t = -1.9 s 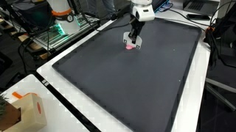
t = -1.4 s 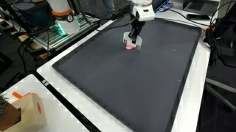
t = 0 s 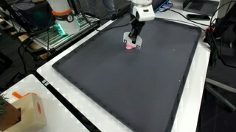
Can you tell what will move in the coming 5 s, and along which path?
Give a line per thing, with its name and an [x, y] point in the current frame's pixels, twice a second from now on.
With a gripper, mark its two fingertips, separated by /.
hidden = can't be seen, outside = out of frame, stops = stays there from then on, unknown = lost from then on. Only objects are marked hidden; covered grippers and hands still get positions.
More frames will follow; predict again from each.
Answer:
white dough scraper: [133, 40] [133, 40] [134, 41] [132, 42] [130, 43] [126, 41] [124, 36] [129, 25] [133, 19] [137, 22] [140, 25]
small pink dough piece: [129, 47] [129, 47] [129, 47] [129, 47] [128, 48] [125, 48] [122, 48] stops
gripper: [134, 43]/[134, 43] [134, 43]/[134, 43] [136, 44]/[136, 43] [133, 45]/[133, 45] [132, 46]/[132, 45] [125, 46]/[125, 46] [126, 39]/[126, 39] [130, 28]/[130, 27] [135, 22]/[135, 22] [139, 25]/[139, 25] [142, 29]/[142, 29]

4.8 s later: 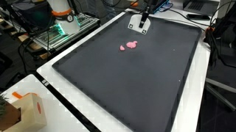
white dough scraper: [139, 24] [142, 27] [144, 29] [145, 30] [144, 33] [144, 37] [142, 41] [137, 44] [128, 46] [121, 45] [116, 44]
gripper: [141, 28]/[141, 28] [144, 31]/[144, 31] [145, 32]/[145, 32] [146, 34]/[146, 34] [145, 37]/[145, 37] [144, 41]/[144, 40] [141, 44]/[141, 44] [135, 46]/[136, 46] [126, 47]/[127, 46] [119, 46]/[120, 46] [115, 45]/[116, 45]

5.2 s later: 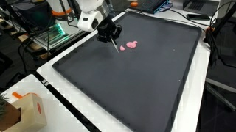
white dough scraper: [114, 44] [114, 43] [114, 42] [115, 39] [116, 34] [123, 27] [130, 20] [132, 20] [132, 24] [131, 28] [130, 33]
gripper: [114, 44]/[115, 44] [114, 43]/[114, 43] [113, 42]/[113, 42] [114, 40]/[114, 40] [117, 37]/[118, 36] [125, 30]/[125, 30] [132, 23]/[132, 23] [136, 21]/[136, 20] [136, 21]/[136, 21] [133, 30]/[134, 29] [131, 39]/[131, 38]

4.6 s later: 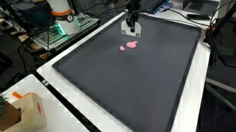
white dough scraper: [131, 29] [130, 34] [130, 38] [134, 39] [139, 40] [137, 40] [132, 39] [126, 38] [123, 37] [122, 35] [127, 24]
large pink dough piece: [132, 45] [132, 45] [132, 45] [134, 45] [138, 45] [137, 45] [136, 45] stops
gripper: [133, 32]/[133, 32] [131, 40]/[131, 39] [131, 41]/[132, 40] [135, 42]/[135, 42] [141, 42]/[141, 42] [140, 43]/[140, 43] [134, 42]/[134, 42] [127, 41]/[127, 41] [125, 40]/[125, 40] [123, 38]/[124, 38] [130, 28]/[130, 27]

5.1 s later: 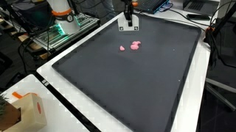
white dough scraper: [128, 23] [139, 12] [140, 12] [144, 8] [145, 13] [146, 18] [146, 22] [147, 25] [148, 27] [148, 29] [148, 31]
gripper: [131, 26]/[131, 26] [142, 15]/[142, 15] [142, 15]/[142, 15] [147, 11]/[147, 11] [150, 13]/[150, 12] [149, 20]/[149, 20] [147, 26]/[147, 26] [149, 28]/[149, 28] [149, 30]/[149, 30] [151, 31]/[151, 31] [150, 34]/[150, 34]

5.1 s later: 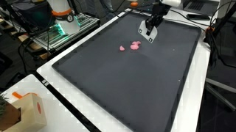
white dough scraper: [147, 32] [140, 35] [133, 36] [126, 38] [121, 39] [121, 39] [121, 39] [123, 40] [129, 37] [137, 30] [142, 26]
gripper: [148, 35]/[148, 35] [140, 37]/[141, 37] [132, 38]/[132, 37] [125, 38]/[126, 38] [121, 38]/[122, 38] [121, 38]/[122, 38] [121, 39]/[122, 39] [122, 40]/[123, 40] [129, 39]/[129, 39] [138, 33]/[139, 33] [145, 25]/[145, 25]

